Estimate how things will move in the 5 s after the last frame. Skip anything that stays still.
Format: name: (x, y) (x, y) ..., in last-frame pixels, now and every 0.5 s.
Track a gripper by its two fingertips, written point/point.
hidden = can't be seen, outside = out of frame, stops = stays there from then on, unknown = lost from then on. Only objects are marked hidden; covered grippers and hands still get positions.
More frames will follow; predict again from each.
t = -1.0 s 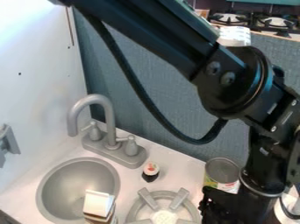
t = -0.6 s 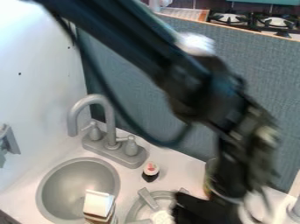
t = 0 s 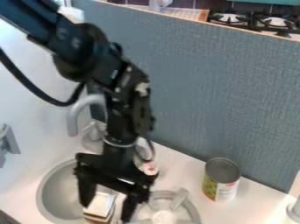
brown and white milk carton: (100, 215) (100, 215) (100, 215) (101, 215) (102, 214) (104, 213) (105, 212) (145, 200) (210, 182) (245, 192) (262, 202)
black robot gripper: (85, 206)/(125, 221) (65, 202)/(103, 215) (65, 196)/(99, 208) (70, 202)/(102, 212) (75, 203)/(106, 213) (80, 202)/(110, 212) (85, 202)/(114, 212) (126, 189)/(153, 201) (190, 168)/(217, 184) (226, 178)/(252, 194) (246, 188)/(271, 206)

